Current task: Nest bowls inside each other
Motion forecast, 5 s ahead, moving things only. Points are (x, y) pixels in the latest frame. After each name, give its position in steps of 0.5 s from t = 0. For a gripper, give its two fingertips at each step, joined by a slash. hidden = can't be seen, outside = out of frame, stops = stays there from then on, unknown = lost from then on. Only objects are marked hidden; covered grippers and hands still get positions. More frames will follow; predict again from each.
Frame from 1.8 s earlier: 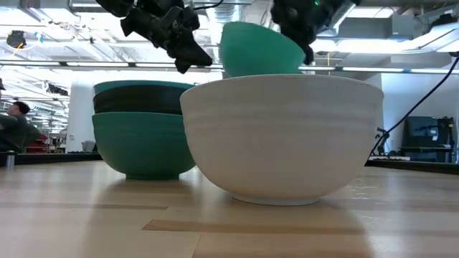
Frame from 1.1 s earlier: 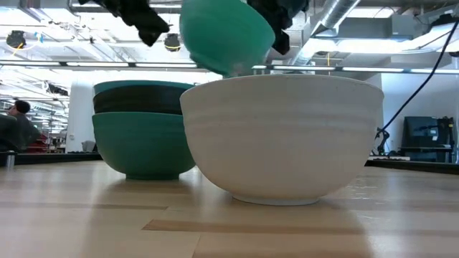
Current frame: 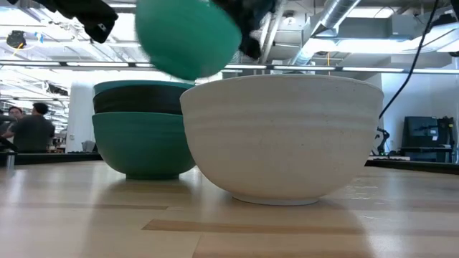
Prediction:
mint green bowl: (187, 37) (156, 37) (151, 57) (149, 81) (148, 90) (146, 88) stops
light blue bowl: (148, 112) (148, 107) (148, 107) (146, 105) (145, 103) stops
robot's left gripper: (114, 14)/(112, 11) (114, 14)/(111, 10) (114, 14)/(112, 11) (115, 16)/(113, 13) (115, 17)/(113, 13) (116, 18)/(114, 15) (116, 18)/(114, 15) (116, 18)/(114, 15) (106, 21)/(103, 18) (95, 5)/(93, 2) outside
robot's right gripper: (207, 55)/(207, 55) (181, 52)/(181, 53) (176, 72)/(178, 74) (176, 69)/(178, 73) (175, 83)/(175, 83) (173, 74)/(177, 83) (188, 58)/(191, 68) (226, 53)/(228, 62) (236, 11)/(237, 20) (217, 22)/(220, 31) (253, 34)/(255, 43)

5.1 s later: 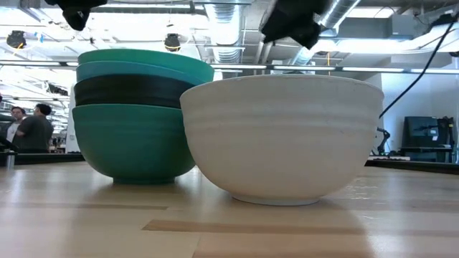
white bowl: (281, 136) (281, 136) (281, 136) (282, 136) (281, 136) (279, 135) (290, 96) (274, 23) (233, 21) (193, 18) (168, 23)
robot's left gripper: outside (115, 15)/(114, 12) (121, 11)/(120, 9) stops
robot's right gripper: (263, 33)/(264, 43) (306, 70)/(305, 80) (304, 85)/(304, 98) (295, 104)/(296, 115) (300, 115)/(302, 124) (287, 130)/(289, 139) (285, 136)/(286, 136) (273, 69)/(273, 69) (243, 34)/(243, 34) (211, 35)/(211, 36) (175, 39)/(176, 40)

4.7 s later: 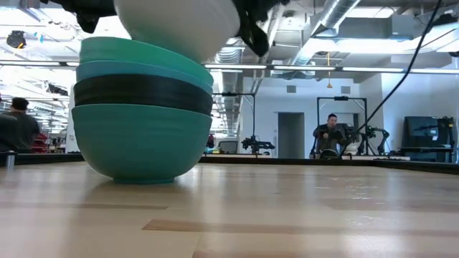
mint green bowl: (146, 80) (144, 80) (143, 80) (143, 79) (143, 78) (138, 77) (135, 75) stops
white bowl: (176, 17) (163, 28) (149, 38) (142, 50) (144, 64) (139, 63) (137, 56) (136, 52) stops
dark green bowl: (142, 143) (141, 142) (140, 142) (139, 142) (139, 142) (134, 141) (131, 141) stops
black bowl: (143, 113) (142, 112) (141, 112) (141, 111) (141, 111) (135, 110) (132, 108) stops
light blue bowl: (144, 100) (143, 99) (142, 97) (141, 97) (141, 96) (136, 94) (133, 93) stops
robot's right gripper: (199, 43)/(199, 44) (176, 56)/(177, 56) (176, 64)/(176, 64) (180, 74)/(181, 74) (180, 74)/(184, 78) (169, 58)/(175, 65) (176, 47)/(181, 54) (198, 40)/(202, 45) (238, 37)/(241, 39) (314, 37)/(317, 41) (424, 72)/(422, 76)

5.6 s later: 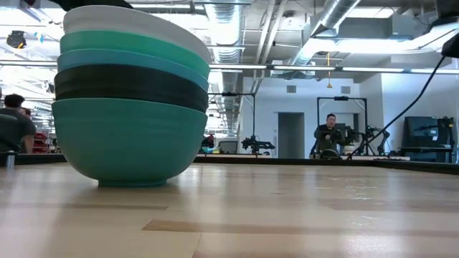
dark gray bowl: hidden hidden hidden hidden hidden hidden (458, 152) (458, 152) (458, 144) (384, 85) (286, 35)
robot's left gripper: (133, 13)/(131, 9) outside outside outside outside outside outside outside outside outside outside
robot's right gripper: outside outside outside outside outside outside outside outside outside (370, 106)/(371, 106) (292, 65)/(293, 65)

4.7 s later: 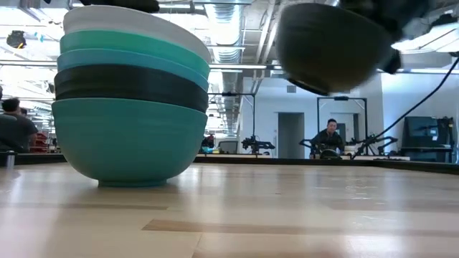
mint green bowl: (134, 74) (134, 74) (134, 74) (131, 71) (125, 68) (118, 64) (108, 59) (105, 57) stops
white bowl: (136, 52) (136, 52) (136, 52) (133, 51) (126, 50) (119, 48) (109, 44) (106, 42) stops
dark gray bowl: (334, 48) (249, 25) (178, 11) (148, 13) (136, 20) (124, 26) (112, 29) (109, 25) stops
dark green bowl: (130, 141) (130, 141) (130, 141) (125, 140) (118, 139) (111, 138) (101, 138) (97, 138) stops
black bowl: (131, 108) (131, 108) (131, 108) (127, 106) (121, 104) (113, 102) (103, 99) (99, 98) stops
light blue bowl: (133, 92) (133, 92) (133, 92) (129, 90) (123, 86) (116, 83) (105, 80) (102, 78) stops
robot's left gripper: (157, 6)/(156, 3) outside outside outside outside outside outside outside outside outside outside
robot's right gripper: (334, 77)/(334, 77) (262, 59)/(262, 59) (200, 46)/(200, 46) (175, 65)/(175, 66) (169, 75)/(170, 75) (163, 70)/(170, 75) (161, 32)/(168, 38) (167, 21)/(173, 29) (237, 25)/(240, 29) (250, 22)/(252, 25) outside

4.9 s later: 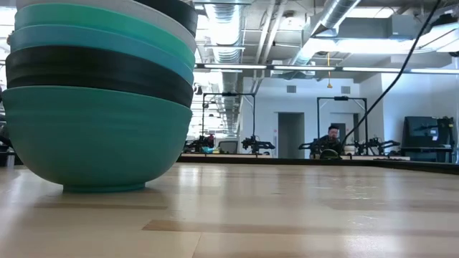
robot's left gripper: outside outside outside (51, 14)/(48, 10) (83, 20)/(81, 16) (107, 44)/(105, 40) (118, 60)/(116, 57) stops
robot's right gripper: outside outside (358, 38)/(358, 43) (373, 75)/(373, 80) (386, 108)/(385, 112) (388, 122)/(387, 125) stops

